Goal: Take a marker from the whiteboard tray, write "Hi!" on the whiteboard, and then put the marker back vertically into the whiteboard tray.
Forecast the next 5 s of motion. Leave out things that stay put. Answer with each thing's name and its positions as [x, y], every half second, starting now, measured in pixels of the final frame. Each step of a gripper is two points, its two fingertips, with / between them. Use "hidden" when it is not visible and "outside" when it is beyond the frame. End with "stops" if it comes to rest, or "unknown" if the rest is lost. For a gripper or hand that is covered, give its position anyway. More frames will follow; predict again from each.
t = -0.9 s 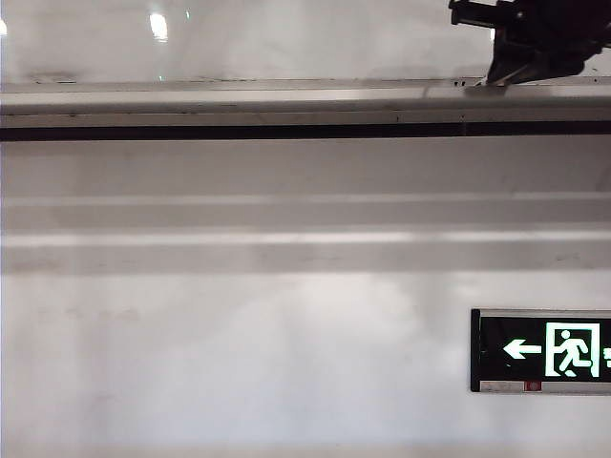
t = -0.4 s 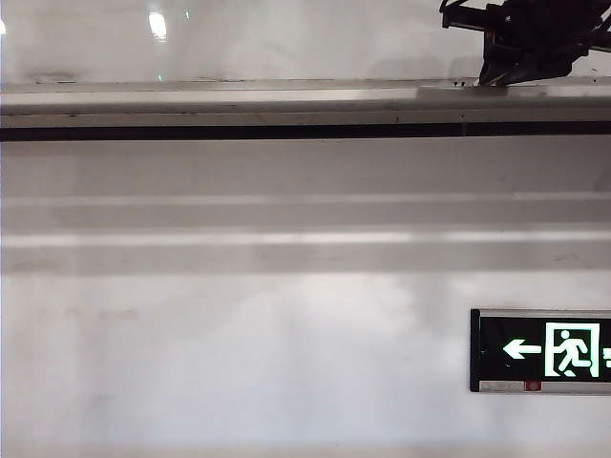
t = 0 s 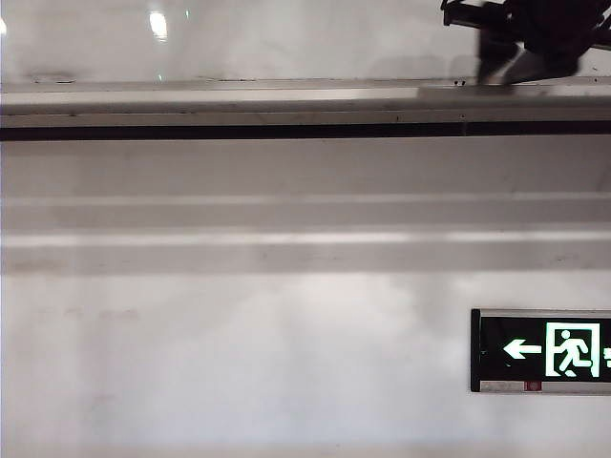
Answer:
white marker with black end: [497, 75] [484, 73] stops
robot's left gripper: outside outside outside outside outside outside outside outside outside [76, 50]/[76, 50] outside
robot's right gripper: [475, 74]/[510, 80] [470, 72]/[509, 79] [462, 57]/[499, 66] [461, 38]/[498, 48] outside outside outside outside outside outside outside

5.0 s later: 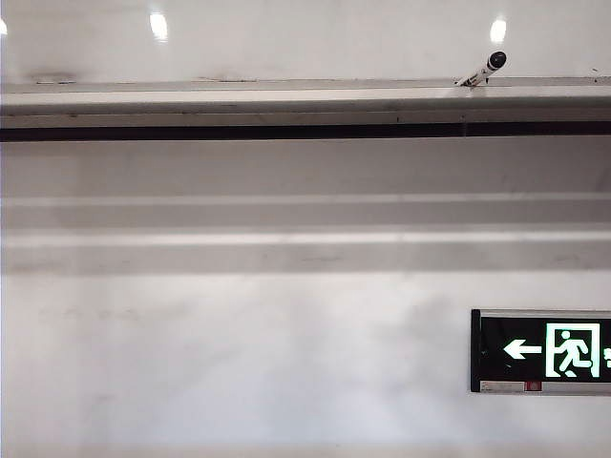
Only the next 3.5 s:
robot's left gripper: [2, 50]/[2, 50] outside outside stops

